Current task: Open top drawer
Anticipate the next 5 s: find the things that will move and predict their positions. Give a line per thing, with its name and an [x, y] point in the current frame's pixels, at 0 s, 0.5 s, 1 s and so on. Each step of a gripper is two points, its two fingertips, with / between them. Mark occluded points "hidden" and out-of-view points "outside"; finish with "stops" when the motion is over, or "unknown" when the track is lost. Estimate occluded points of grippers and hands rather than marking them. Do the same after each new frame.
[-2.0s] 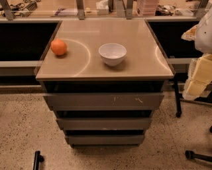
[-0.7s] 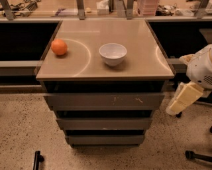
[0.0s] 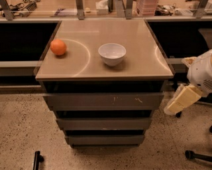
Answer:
white robot gripper with yellow fingers: [183, 60]/[167, 112] [181, 73]/[157, 115] [181, 74]/[152, 109] [175, 80]/[147, 112] [169, 86]/[142, 114] [161, 91]/[144, 108] [153, 96]/[149, 101] [151, 96]/[150, 98] [151, 93]/[150, 95] [150, 90]/[149, 92] [148, 87]/[147, 89]

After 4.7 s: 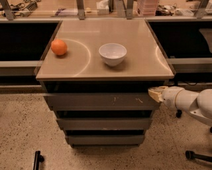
grey drawer with scratched front: [104, 97] [104, 97] [104, 97] [104, 98] [104, 99] [104, 101] [104, 104] [104, 107] [104, 108] [104, 111] [104, 112]
white robot gripper with yellow fingers: [150, 89]/[149, 91] [147, 87]/[146, 88] [146, 86]/[146, 88] [146, 87]/[145, 89] [146, 89]/[145, 91] [145, 92]/[144, 94] [145, 97]/[144, 98] [144, 101]/[143, 103] [143, 102]/[142, 104] [142, 104]/[141, 106] [143, 104]/[142, 106]

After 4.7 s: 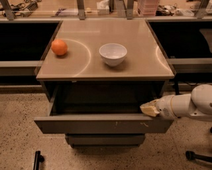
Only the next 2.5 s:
white robot gripper with yellow fingers: [141, 105]/[140, 107] [143, 104]/[142, 106] [145, 102]/[144, 104] [148, 100]/[145, 105] [153, 97]/[142, 109] [157, 94]/[139, 114]

